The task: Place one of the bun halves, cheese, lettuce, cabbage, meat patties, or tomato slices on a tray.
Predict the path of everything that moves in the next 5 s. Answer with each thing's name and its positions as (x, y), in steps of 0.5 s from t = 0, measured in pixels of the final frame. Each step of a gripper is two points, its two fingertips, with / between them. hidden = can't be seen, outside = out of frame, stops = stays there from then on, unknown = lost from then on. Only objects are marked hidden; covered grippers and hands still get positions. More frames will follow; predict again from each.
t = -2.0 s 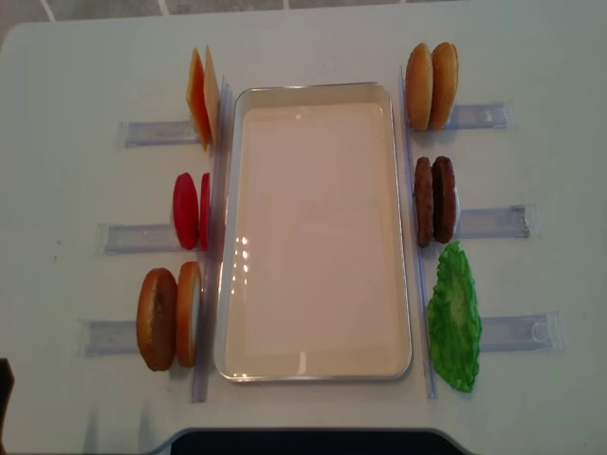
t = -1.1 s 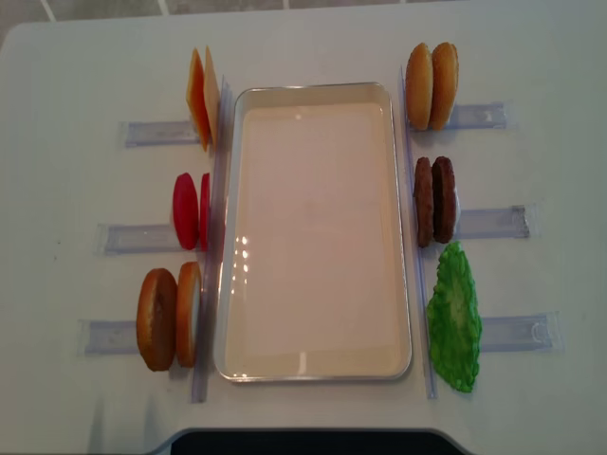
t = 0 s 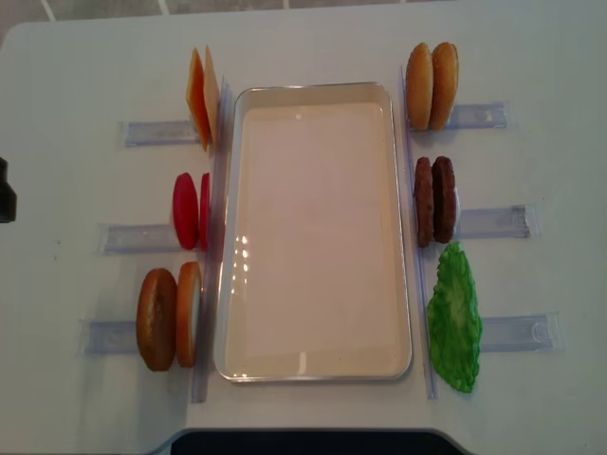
black robot gripper: outside outside outside outside outside (159, 294)/(222, 294) (156, 290)/(218, 290) (149, 300)/(211, 298) (142, 317)/(203, 315) (148, 313)/(208, 312) (155, 315)/(213, 315)

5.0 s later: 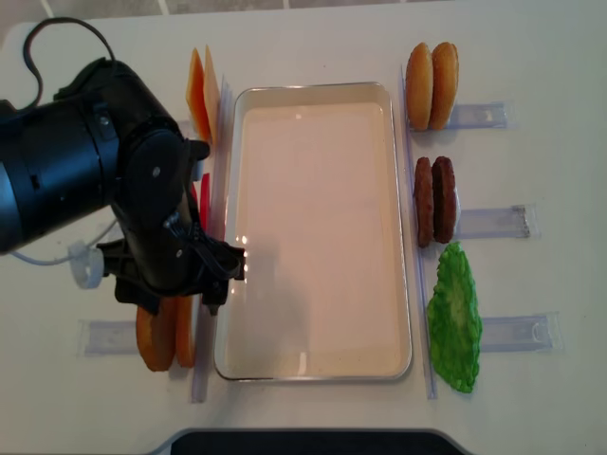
bun half with pale cut face: (189, 314) (189, 314) (189, 314) (189, 314) (189, 314) (187, 314) (185, 310) (188, 287) (193, 267) (208, 262) (230, 259)
black robot gripper: (155, 315)/(213, 315) (159, 311)/(217, 311) (160, 309)/(219, 311) (160, 310)/(218, 313) (159, 311)/(217, 314) (166, 311)/(206, 313) (173, 307)/(193, 308) (173, 282)/(193, 283) (176, 260)/(196, 262) (188, 256)/(208, 258) (208, 255)/(227, 253)

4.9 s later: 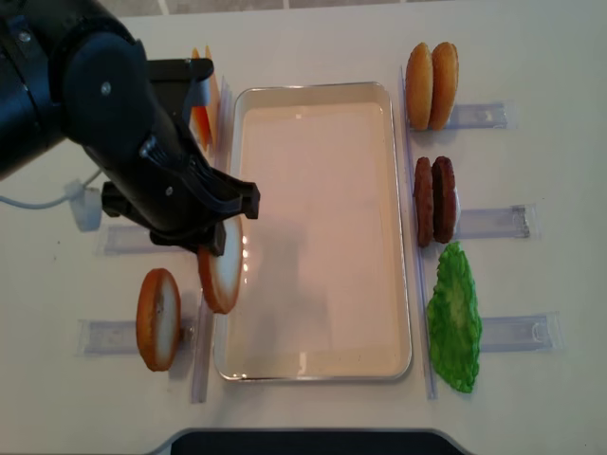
bun half with pale cut face: (221, 259) (279, 262) (303, 264) (311, 264) (317, 262) (321, 260) (322, 265) (321, 268) (319, 268) (317, 269) (314, 273)
black robot gripper: (199, 253)/(219, 254) (256, 264)/(271, 250) (280, 267)/(294, 253) (288, 266)/(303, 252) (294, 264)/(309, 251) (300, 263)/(314, 250) (300, 268)/(315, 255) (300, 270)/(314, 258) (298, 270)/(312, 258) (294, 272)/(312, 258) (286, 278)/(313, 260)

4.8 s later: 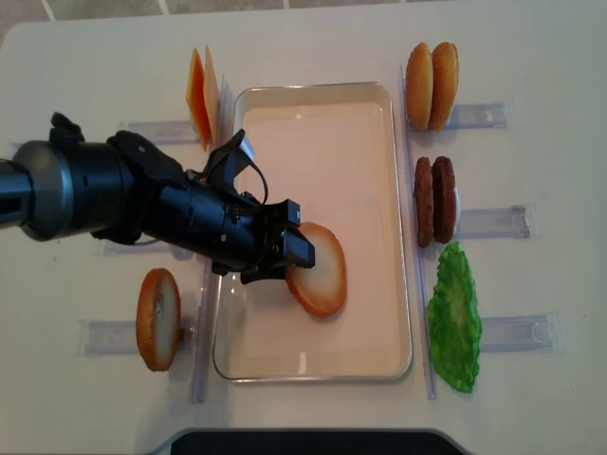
bun half with pale cut face: (316, 270) (310, 277) stops
black robot gripper: (289, 274)/(315, 256) (278, 287)/(310, 268) (269, 271)/(301, 252) (263, 245)/(296, 226) (250, 204)/(286, 185) (184, 208)/(215, 199) outside outside outside outside outside

